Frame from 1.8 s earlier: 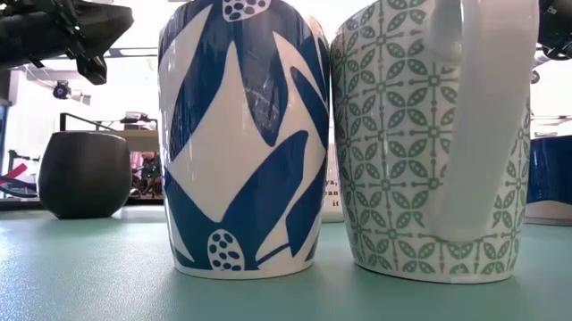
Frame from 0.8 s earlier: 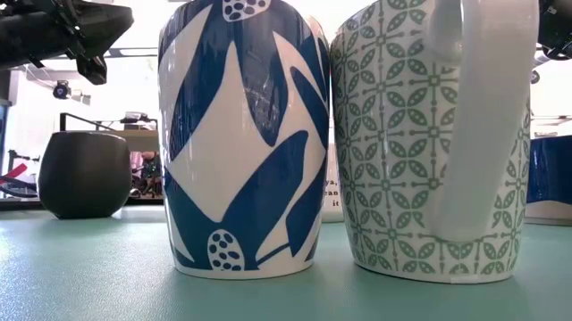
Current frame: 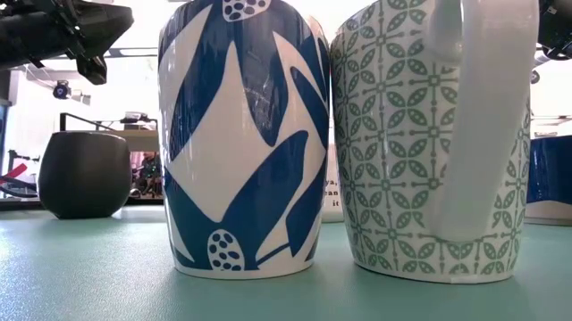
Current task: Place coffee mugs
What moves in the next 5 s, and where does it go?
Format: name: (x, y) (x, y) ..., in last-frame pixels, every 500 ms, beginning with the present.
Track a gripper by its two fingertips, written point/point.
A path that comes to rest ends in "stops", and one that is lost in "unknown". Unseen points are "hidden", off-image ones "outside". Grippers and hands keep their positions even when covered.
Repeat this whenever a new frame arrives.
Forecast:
robot's left gripper: (135, 17)/(133, 13) (135, 17)/(133, 12) (135, 17)/(133, 13) (135, 17)/(133, 13) (135, 17)/(133, 13) (135, 17)/(133, 13) (135, 17)/(133, 13) (135, 16)/(133, 12) (135, 16)/(133, 12) (144, 20)/(142, 15) (186, 43)/(186, 38)

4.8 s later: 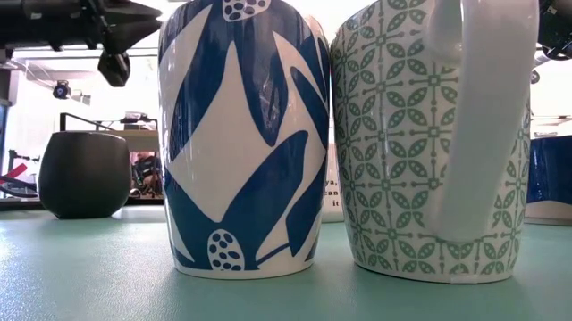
black rounded mug: (85, 175) (85, 175) (85, 175) (85, 175) (85, 175) (84, 173) (83, 170) (82, 167) (105, 169) (142, 95) (138, 73)
robot's left gripper: (168, 23)/(167, 18) (201, 71)/(201, 67) (171, 118)/(173, 116) (148, 127)/(151, 126) (110, 125)/(117, 125) (100, 132)/(107, 135) (101, 156)/(108, 159) (96, 165)/(96, 165) (102, 157)/(102, 157) (127, 78)/(127, 78) (128, 59)/(128, 58)

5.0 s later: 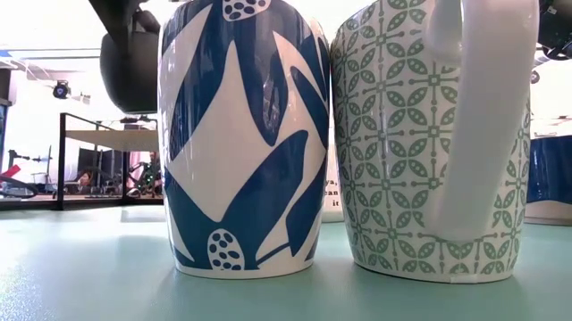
black rounded mug: (138, 73) (142, 89) (144, 103) (142, 105) (142, 108) (143, 111) (142, 113) stops
robot's left gripper: (128, 59)/(128, 58) (139, 80)/(139, 79) (145, 94)/(145, 93) (148, 100)/(148, 100) (152, 105)/(153, 104) (155, 112)/(157, 112) (153, 113)/(155, 113) (154, 113)/(156, 113) (152, 114)/(154, 114) (149, 110)/(151, 109) (147, 105)/(151, 104)

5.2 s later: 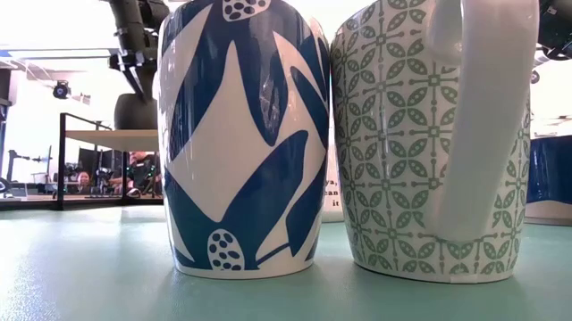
blue and white floral mug: (244, 136) (244, 136) (244, 136) (244, 136) (244, 136) (244, 136) (244, 136) (238, 136) (211, 128) (198, 78) (199, 74)
robot's left gripper: (144, 99)/(148, 99) (145, 74)/(150, 71) (178, 51)/(182, 45) (184, 67)/(182, 60) (217, 77)/(213, 65) (259, 75)/(250, 50) (256, 112)/(245, 97) (252, 117)/(251, 116) (245, 104)/(245, 104) (230, 63)/(230, 63) (219, 63)/(219, 63)

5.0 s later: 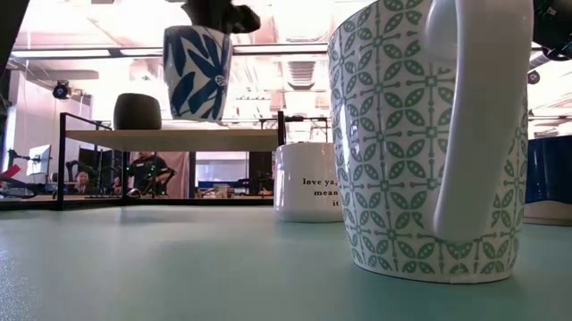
blue and white floral mug: (198, 73) (211, 89) (205, 99) (192, 110) (188, 113) (188, 113) (187, 113) (186, 114) (186, 114) (183, 114) (181, 113)
robot's left gripper: (219, 61)/(218, 61) (221, 73)/(221, 73) (205, 89)/(205, 89) (189, 104)/(189, 104) (185, 108)/(186, 108) (187, 107)/(186, 106) (187, 107)/(187, 107) (185, 108)/(185, 108) (184, 108)/(184, 108) (180, 107)/(180, 107) (177, 107)/(178, 107)

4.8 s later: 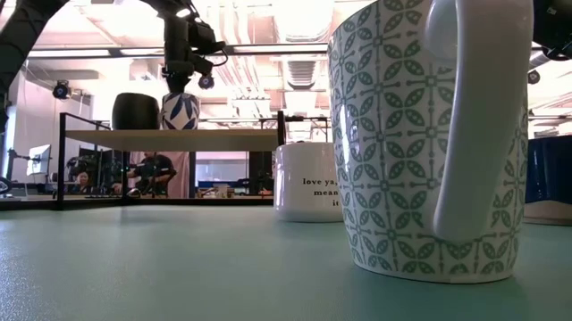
white mug with lettering: (316, 182) (316, 182) (316, 182) (316, 182) (316, 182) (316, 182) (314, 182) (303, 181) (266, 181) (220, 182) (198, 183)
robot's left gripper: (177, 107)/(177, 107) (180, 105)/(180, 105) (188, 94)/(190, 93) (222, 75)/(224, 71) (247, 80)/(248, 74) (262, 126)/(270, 118) (283, 158)/(291, 153) (286, 165)/(290, 164) (252, 165)/(252, 165) (197, 161)/(197, 161) (158, 161)/(164, 162)

